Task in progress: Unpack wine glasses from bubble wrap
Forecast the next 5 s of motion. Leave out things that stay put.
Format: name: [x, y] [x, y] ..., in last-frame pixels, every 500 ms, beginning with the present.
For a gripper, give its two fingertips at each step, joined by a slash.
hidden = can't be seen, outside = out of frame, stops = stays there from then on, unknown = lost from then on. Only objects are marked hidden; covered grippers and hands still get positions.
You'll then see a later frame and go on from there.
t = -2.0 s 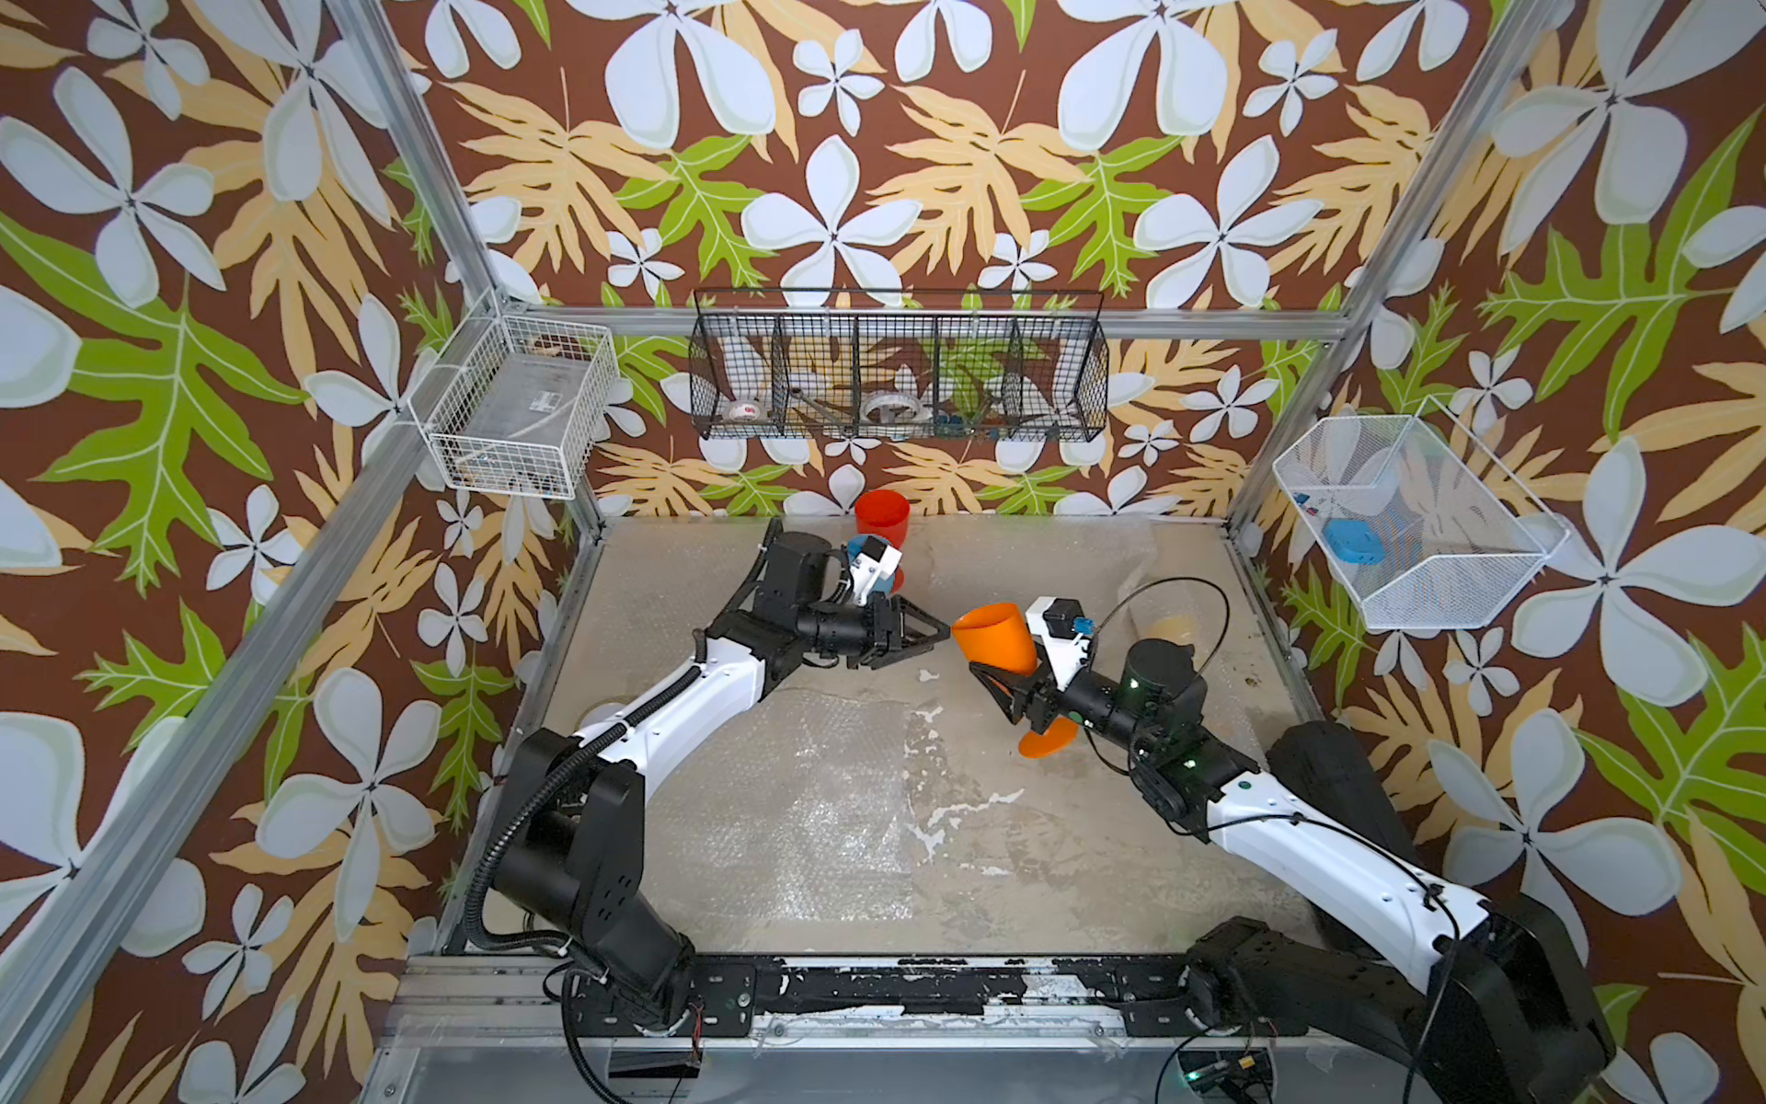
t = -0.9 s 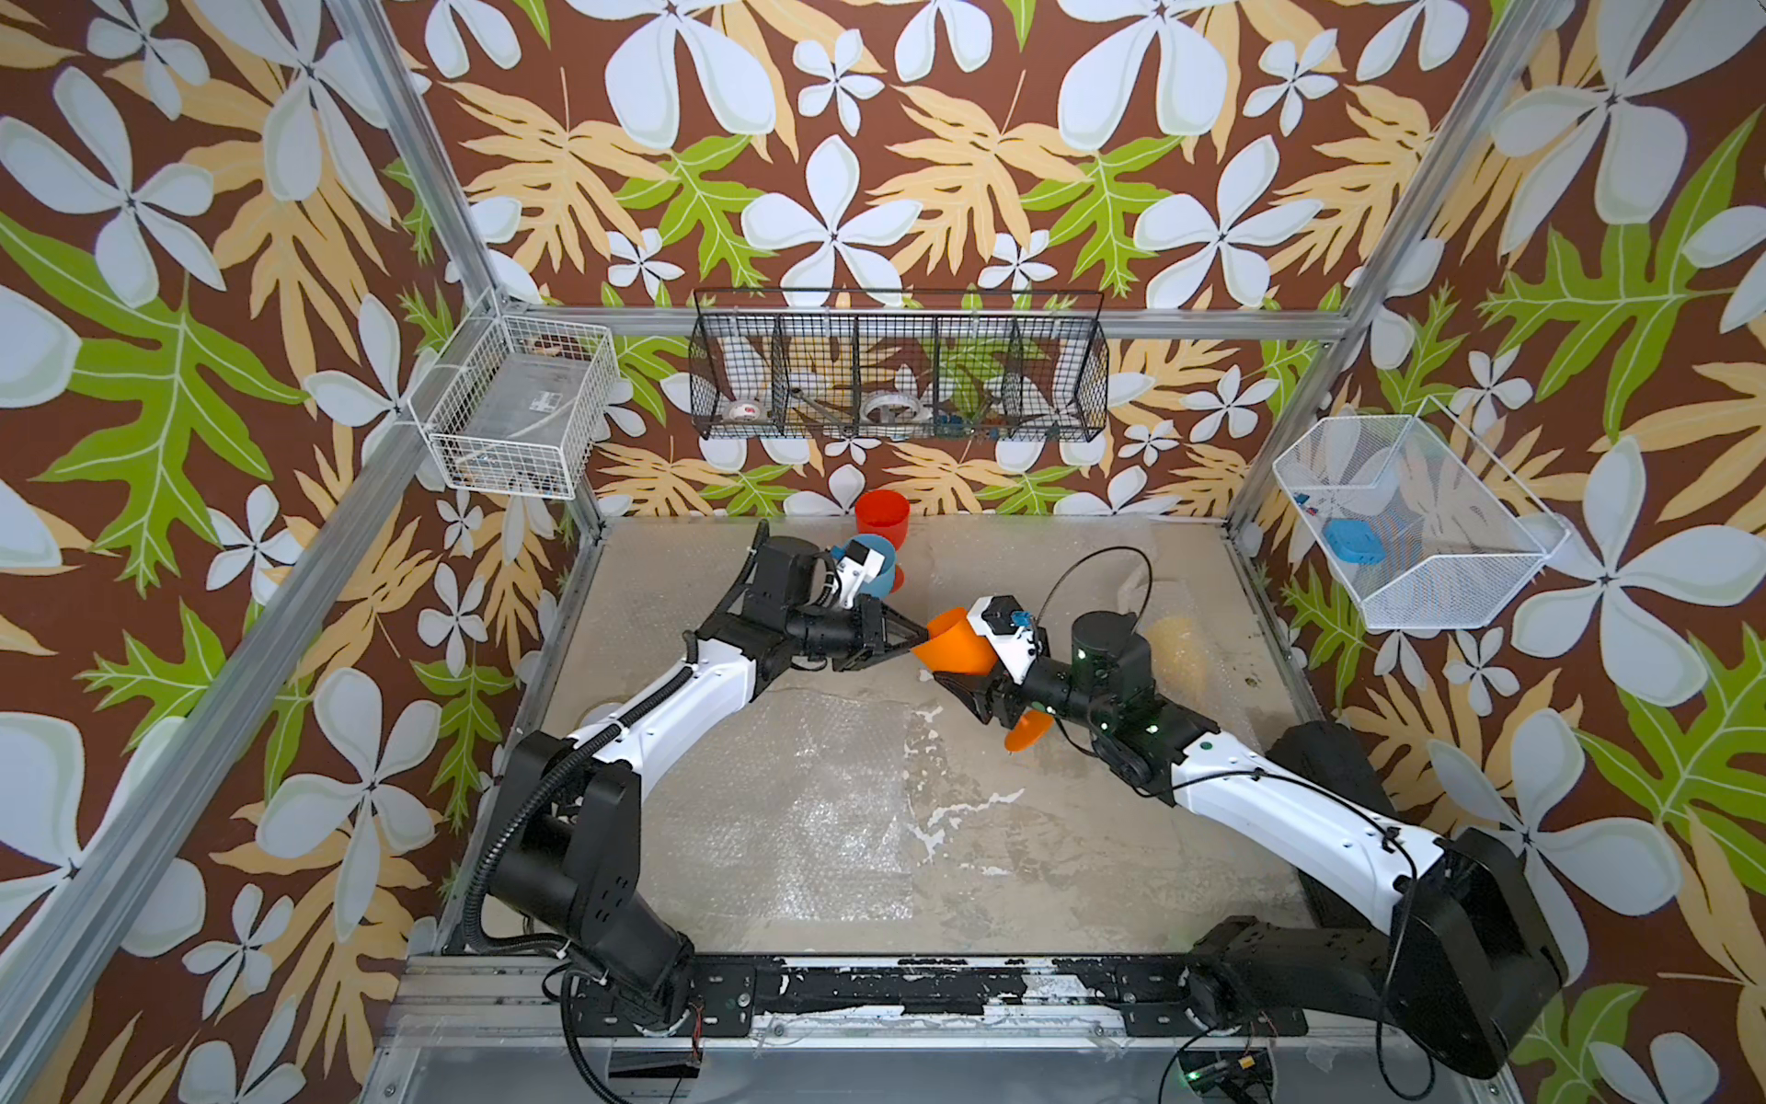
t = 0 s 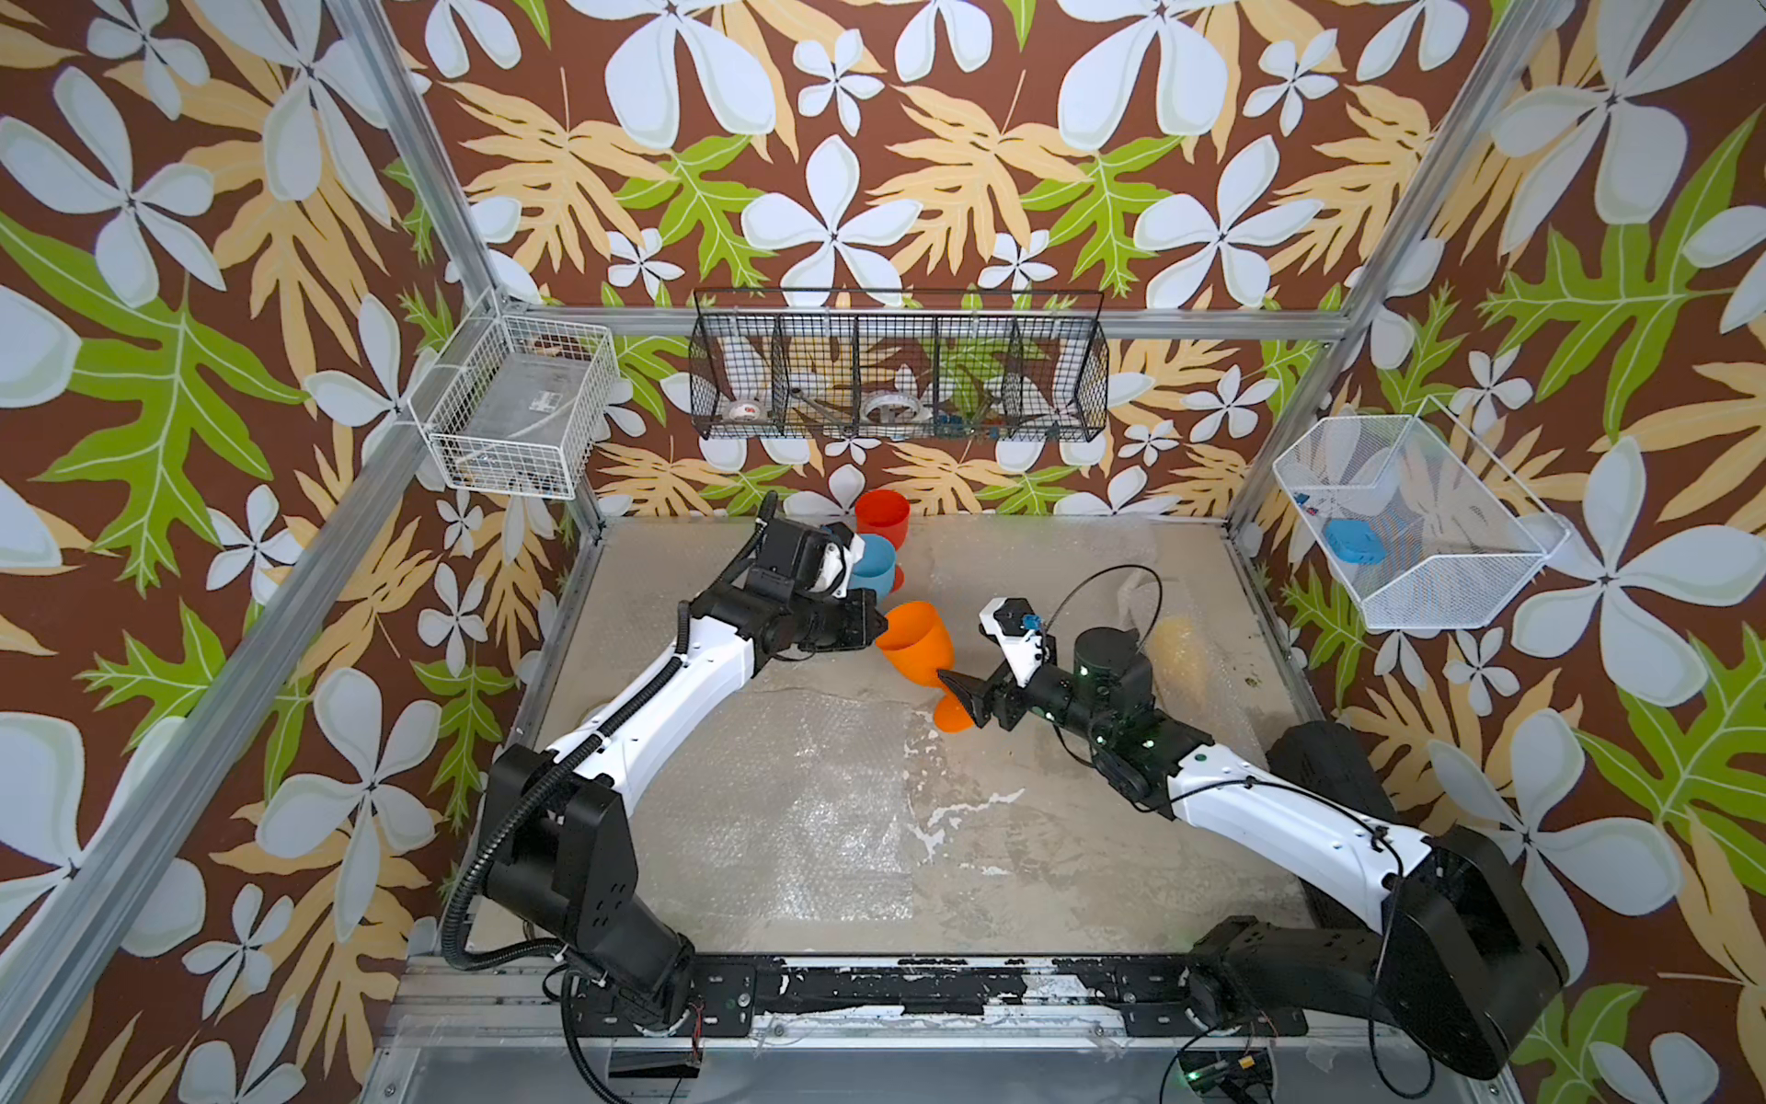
orange wine glass: [922, 660] [880, 629] [864, 627] stops
yellow wine glass: [1184, 671] [1184, 671] [1184, 671] [1184, 671] [1184, 671] [1184, 671] [1173, 671] [1158, 678] [1143, 685] [1129, 693] [1108, 698]
clear bubble wrap sheet: [1187, 682] [1187, 682] [1187, 682] [1187, 682] [1187, 682] [1187, 682] [1181, 687] [1166, 695] [1152, 702] [1137, 709] [1113, 713]
robot's left gripper: [885, 626]/[887, 626] [842, 605]/[845, 605] [829, 597]/[846, 596] [826, 593]/[862, 592] [862, 633]/[896, 634] [882, 659]/[913, 662] [887, 661]/[917, 664] [898, 661]/[926, 664] stops
robot's right gripper: [939, 672]/[978, 630] [951, 678]/[994, 642] [957, 669]/[1002, 637] [1078, 600]/[1142, 603] [1157, 630]/[1227, 648] [1154, 655]/[1223, 666] [1143, 679]/[1194, 687] [1116, 714]/[1156, 720] [1069, 760]/[1108, 765] [1111, 708]/[1149, 718] [1111, 672]/[1148, 680]

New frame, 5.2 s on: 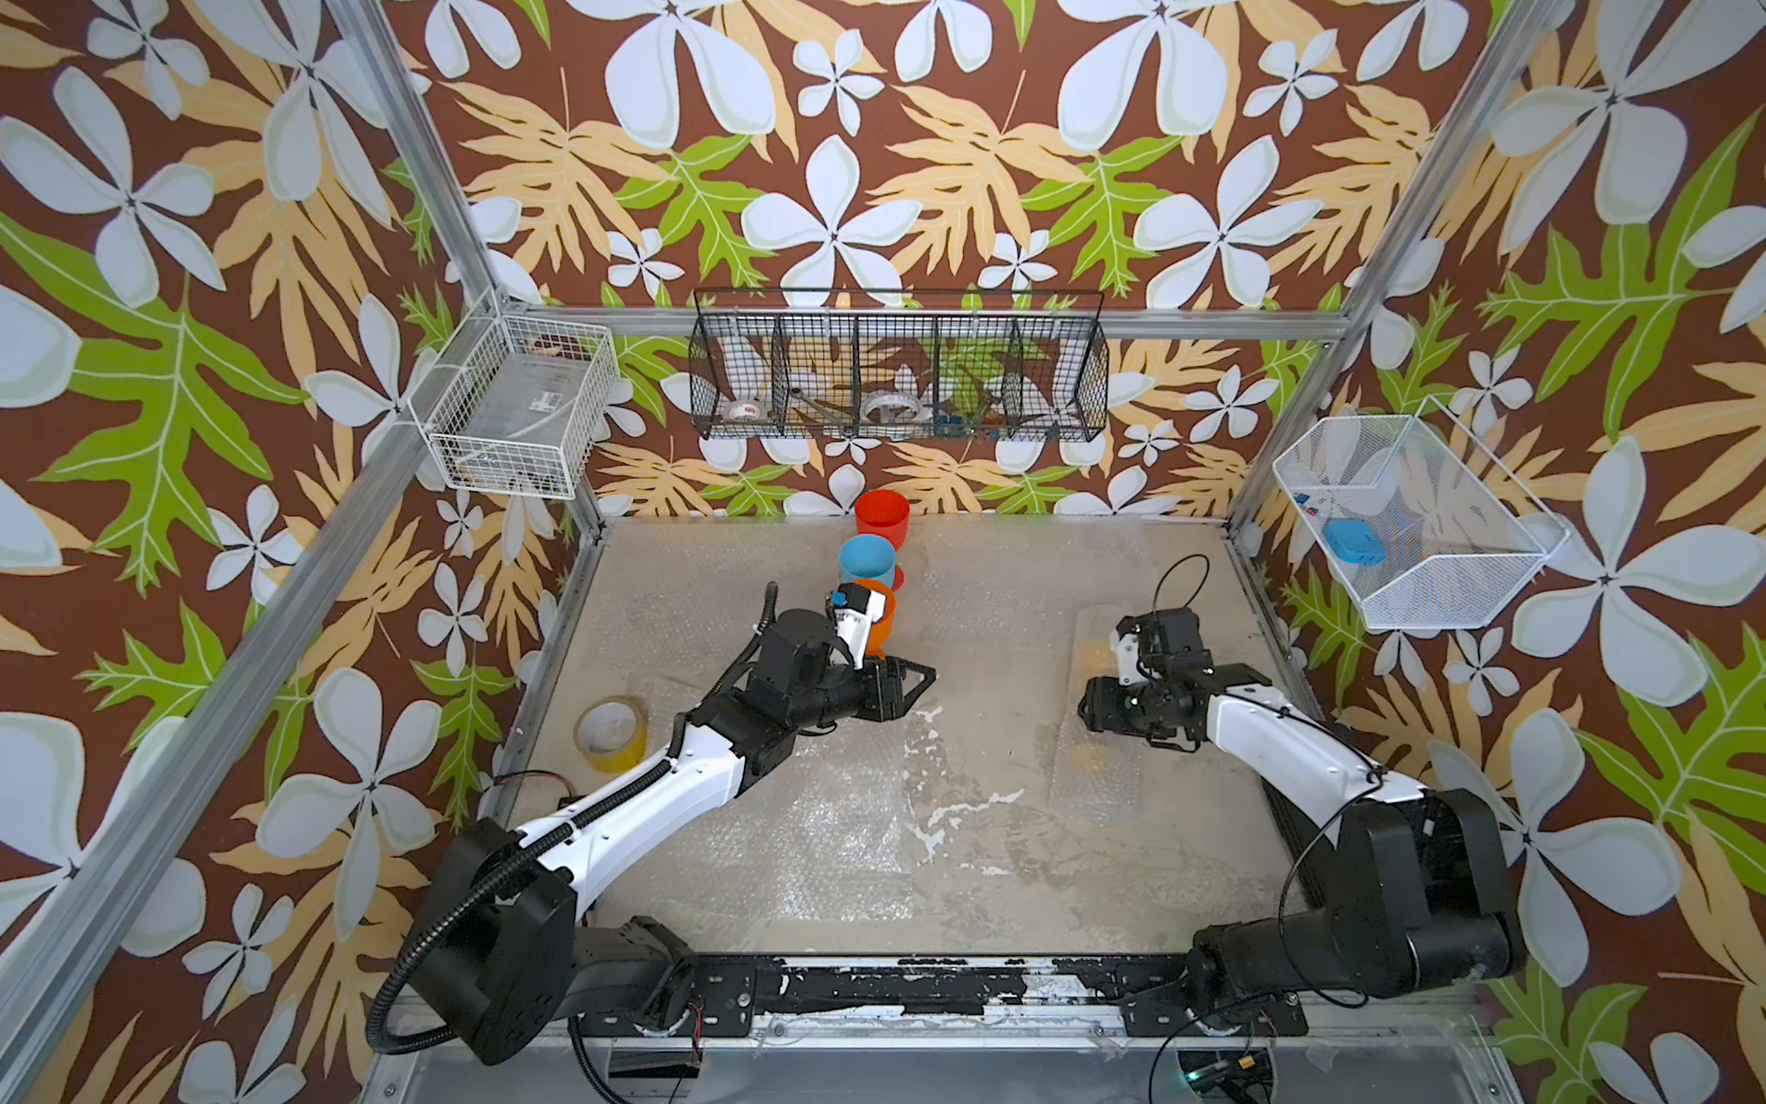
yellow wine glass: [1095, 701] [1098, 703] [1102, 704] [1101, 706] [1097, 708] [1064, 724] [1046, 735] stops
clear bubble wrap sheet: [1098, 715] [1103, 717] [1106, 720] [1103, 723] [1098, 727] [1065, 743] [1049, 756] [1049, 759] [1049, 759] [1043, 759] [1031, 757]
robot's left gripper: [906, 673]/[934, 675] [965, 684]/[993, 687] [1055, 694]/[1082, 699] [1083, 708]/[1112, 714] [1101, 710]/[1104, 710] [1066, 728]/[1069, 728] [1043, 746]/[1045, 747] [1042, 742]/[1045, 743] [1042, 740]/[1044, 740] [1026, 743]/[1042, 749] [1030, 711]/[1056, 720]
robot's right gripper: [1081, 711]/[1119, 716] [1110, 682]/[1154, 691] [1111, 710]/[1145, 716] [1128, 712]/[1129, 713] [1129, 708]/[1131, 708] [1106, 723]/[1107, 723] [1076, 725]/[1088, 725] [1061, 739]/[1083, 736] [1069, 736]/[1087, 734] [1064, 737]/[1067, 737] [1056, 734]/[1057, 734]

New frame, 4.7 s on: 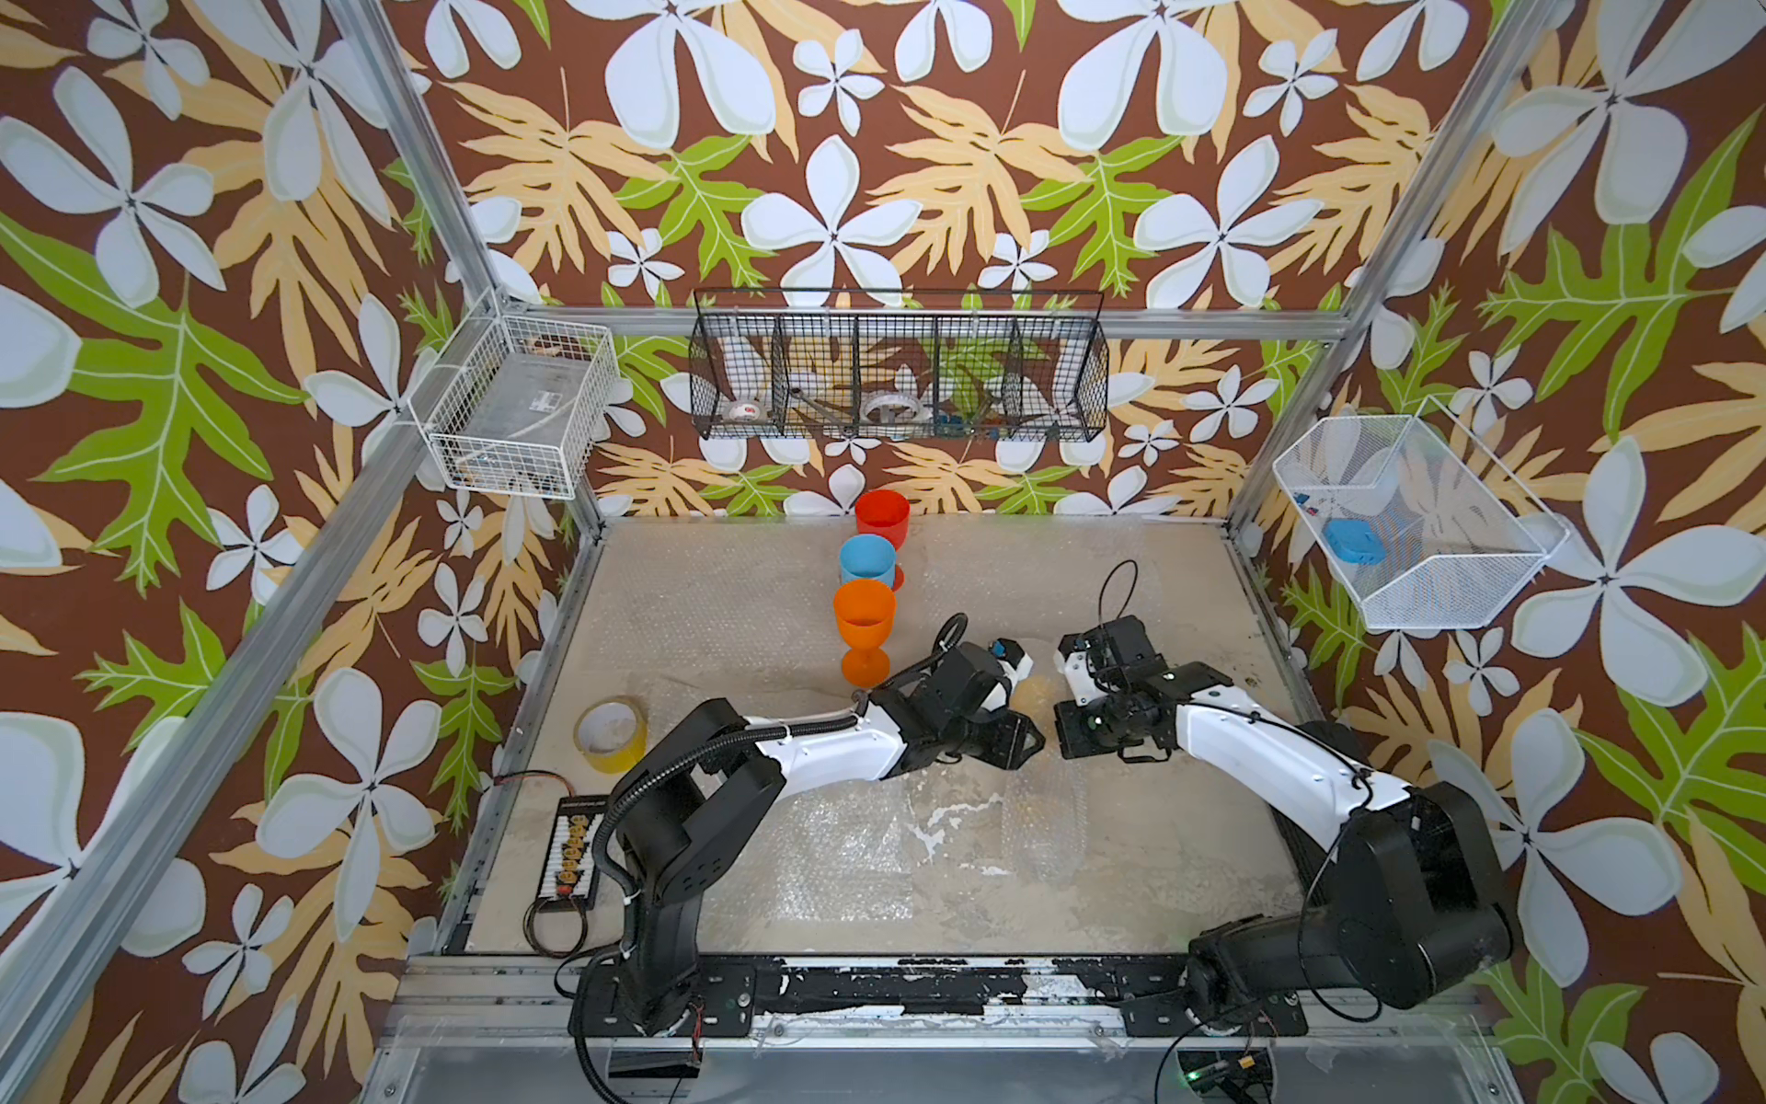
yellow wine glass: [1038, 734] [1029, 731] [1026, 731] [1024, 731] [1021, 731] [1016, 731] [1025, 731] [1050, 737] [1068, 742] stops
clear bubble wrap sheet: [1040, 759] [1027, 756] [1024, 756] [1021, 756] [1018, 756] [1016, 756] [1045, 756] [1078, 759] [1096, 762] stops
robot's left gripper: [1022, 736]/[1045, 744] [1030, 712]/[1046, 718] [1022, 720]/[1024, 721] [1013, 723]/[1015, 723] [1008, 722]/[1011, 723] [1003, 725]/[1005, 725] [1002, 734]/[1004, 735] [1042, 751]/[1044, 752] [1043, 761]/[1047, 762] [1029, 732]/[1049, 739] [1043, 724]/[1081, 741]
robot's right gripper: [1060, 738]/[1062, 738] [1057, 734]/[1057, 734] [1058, 732]/[1059, 732] [1057, 731]/[1058, 731] [1056, 726]/[1057, 726] [1060, 723]/[1061, 723] [1104, 718]/[1106, 718] [1138, 726]/[1140, 727] [1151, 728]/[1153, 729] [1162, 721]/[1164, 722] [1166, 715]/[1168, 716]

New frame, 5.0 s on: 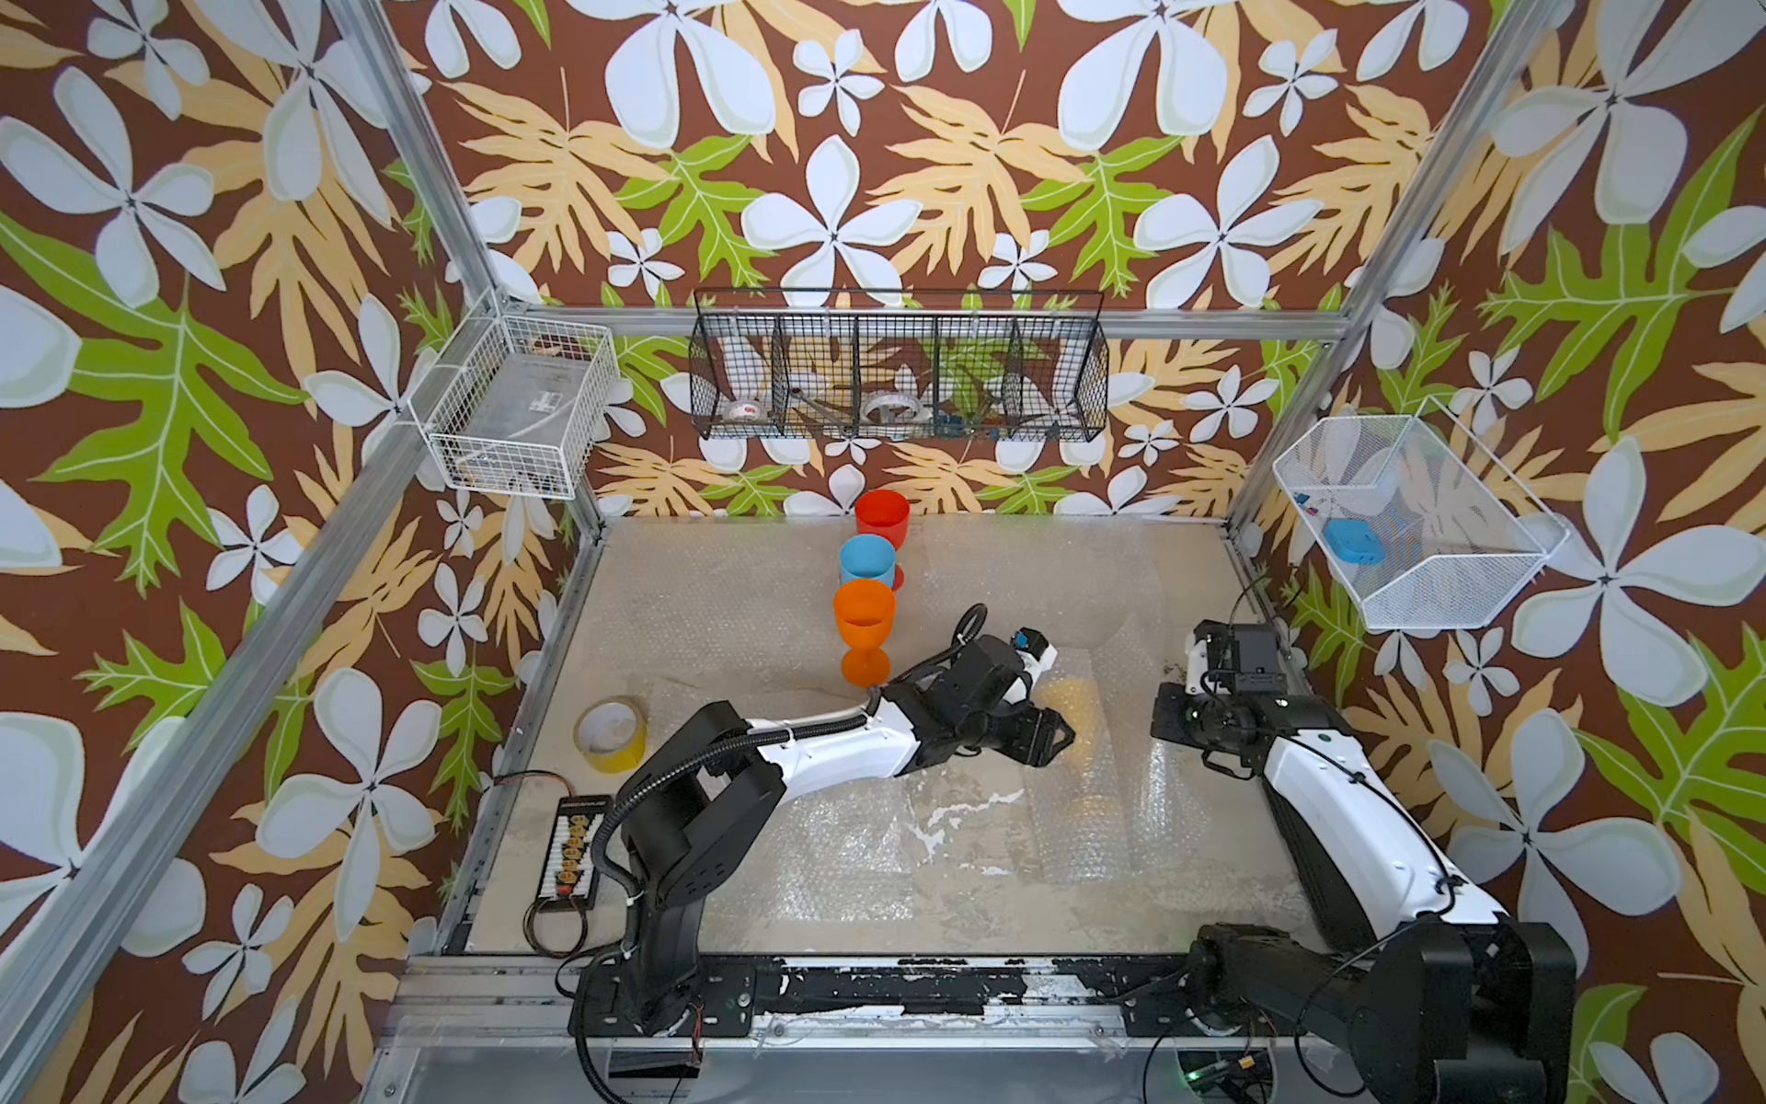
yellow wine glass: [1071, 737] [1071, 737] [1079, 734] [1079, 734] [1079, 734] [1079, 734] [1079, 734] [1078, 734] [1073, 733] [1048, 723] [1023, 713]
clear bubble wrap sheet: [1101, 756] [1101, 756] [1091, 760] [1082, 763] [1065, 766] [1049, 770] stops
robot's left gripper: [1039, 724]/[1074, 739] [1047, 728]/[1089, 746] [1047, 747]/[1049, 748] [1004, 741]/[1006, 742] [966, 714]/[988, 722] [951, 715]/[973, 722] [938, 717]/[960, 723] [933, 715]/[955, 721] [929, 713]/[951, 719] [946, 694]/[972, 699] [927, 663]/[951, 662]
robot's right gripper: [1166, 716]/[1168, 716] [1162, 714]/[1165, 715] [1160, 717]/[1163, 717] [1157, 721]/[1164, 723] [1155, 702]/[1185, 709] [1119, 703]/[1159, 709] [1055, 731]/[1117, 725] [1043, 730]/[1105, 723] [1045, 729]/[1094, 723] [1040, 699]/[1084, 690] [999, 696]/[1038, 670]

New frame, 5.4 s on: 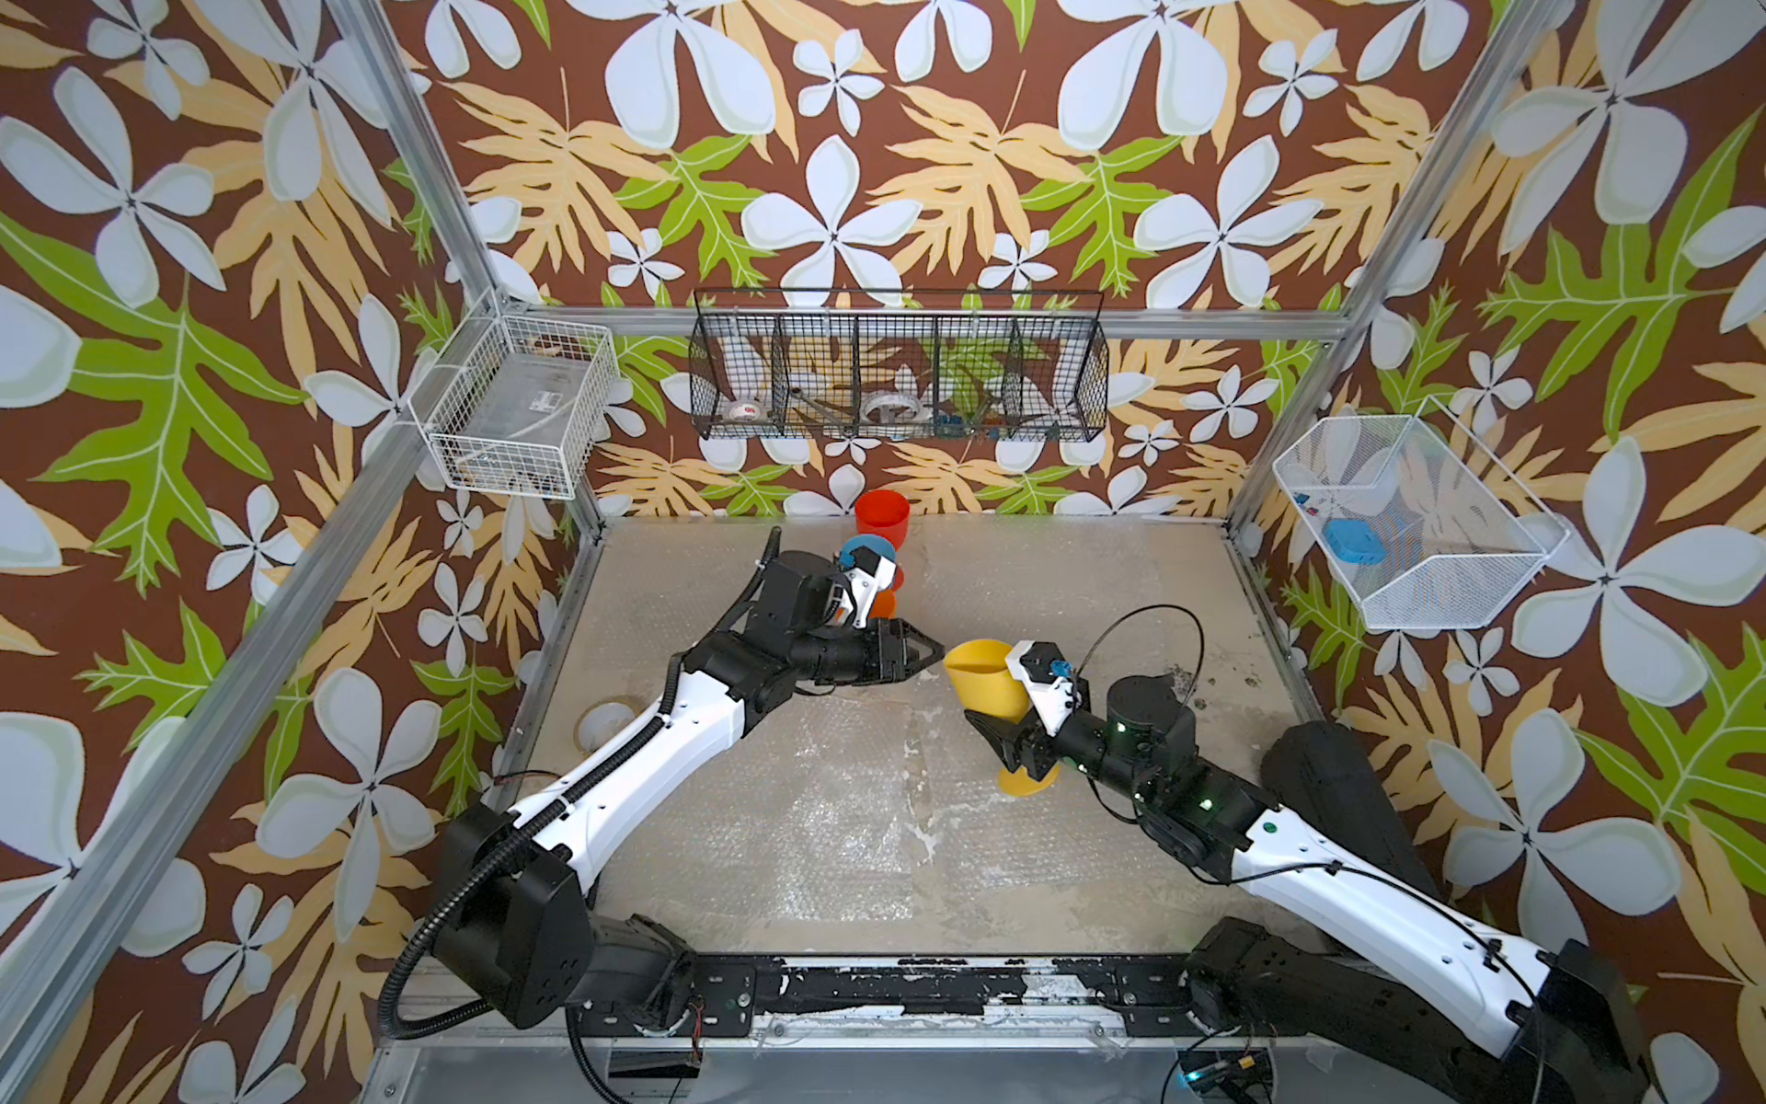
yellow wine glass: [1002, 704] [987, 704] [971, 704] [961, 698] [951, 672] [941, 623] [937, 601] [927, 613] stops
robot's left gripper: [921, 657]/[944, 653] [926, 660]/[944, 657] [924, 671]/[928, 671] [919, 667]/[921, 667] [915, 643]/[917, 643] [900, 588]/[902, 588] [911, 559]/[913, 560] [903, 582]/[906, 583] [900, 587]/[902, 587] [900, 586]/[902, 586] [890, 567]/[911, 572]
robot's right gripper: [967, 711]/[1002, 673] [952, 709]/[986, 667] [942, 713]/[975, 671] [936, 712]/[971, 669] [932, 709]/[977, 660] [957, 698]/[1008, 660] [984, 705]/[1038, 680] stops

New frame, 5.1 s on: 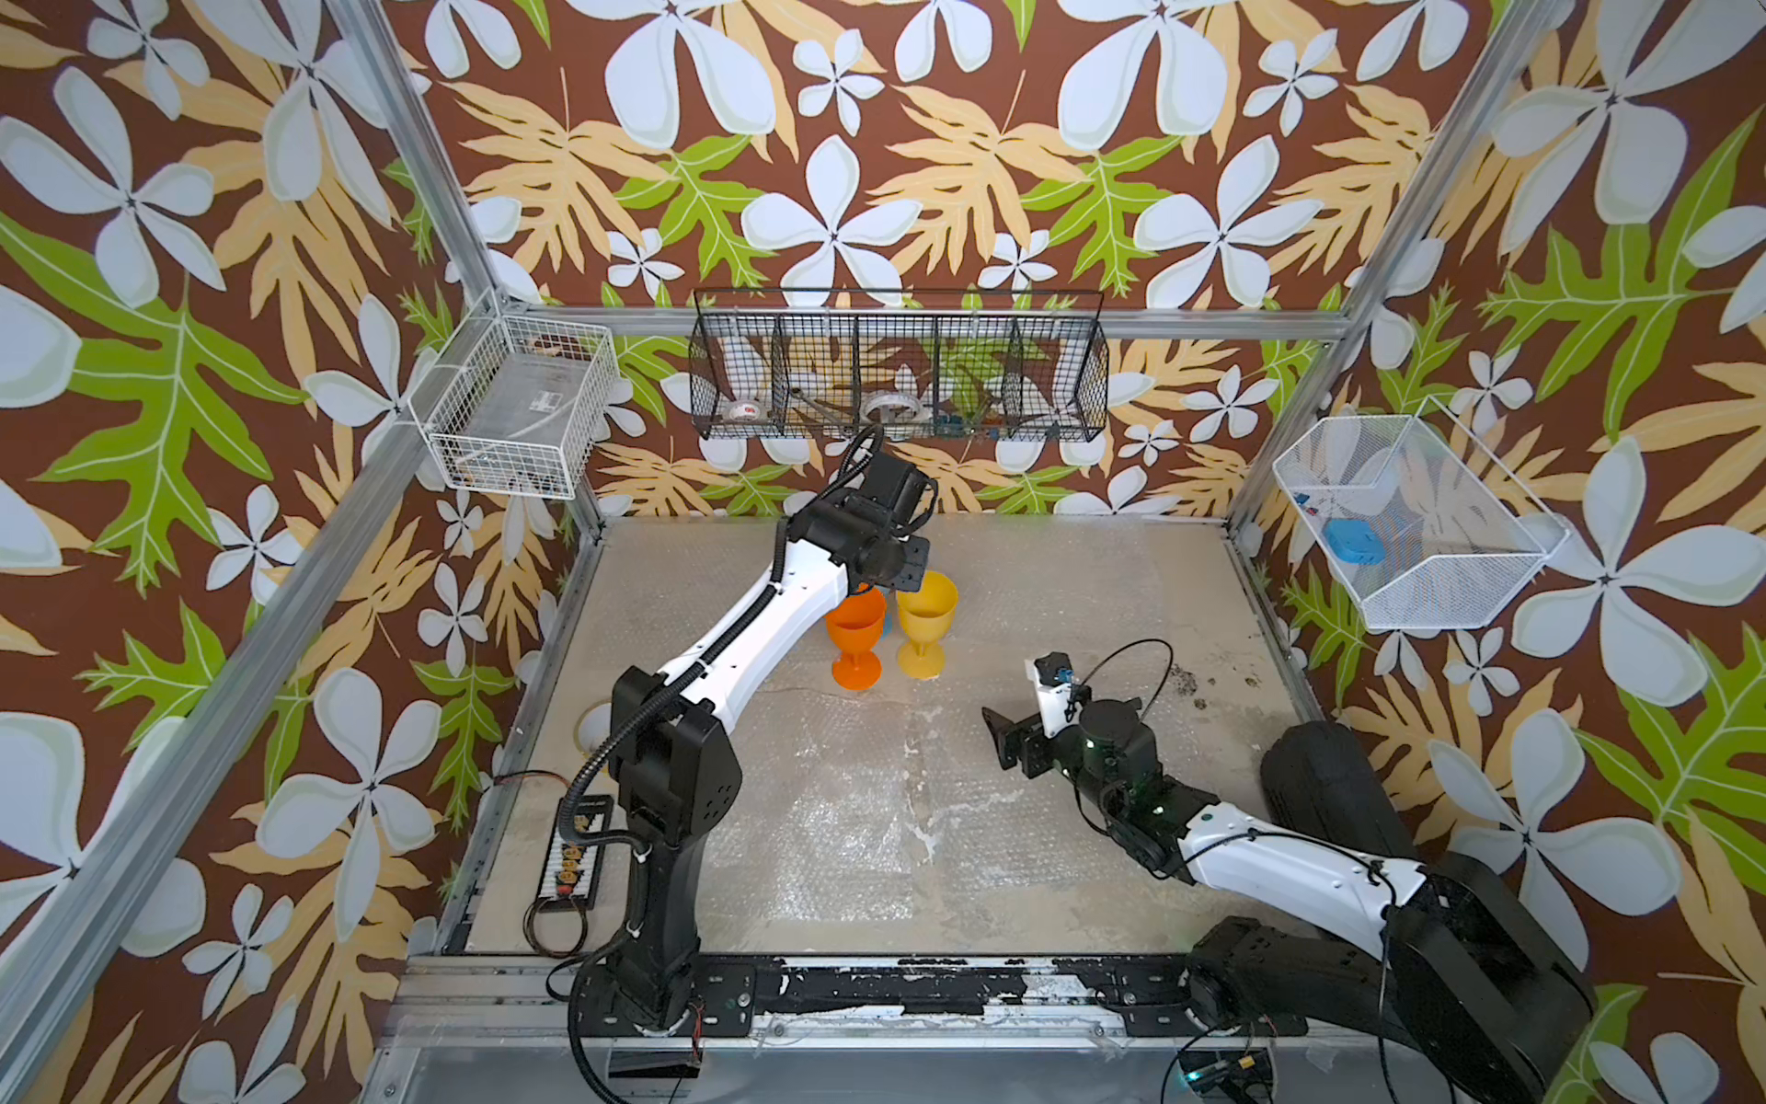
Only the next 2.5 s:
robot's left gripper: [888, 562]/[911, 567] [826, 620]/[852, 623] [700, 664]/[734, 650] [631, 699]/[693, 662] [625, 691]/[693, 662] [651, 701]/[721, 688]
robot's right gripper: [985, 711]/[1039, 686] [987, 689]/[1045, 669] [1085, 631]/[1154, 636] [1151, 661]/[1220, 682] [1148, 667]/[1218, 681] [1116, 668]/[1183, 668]

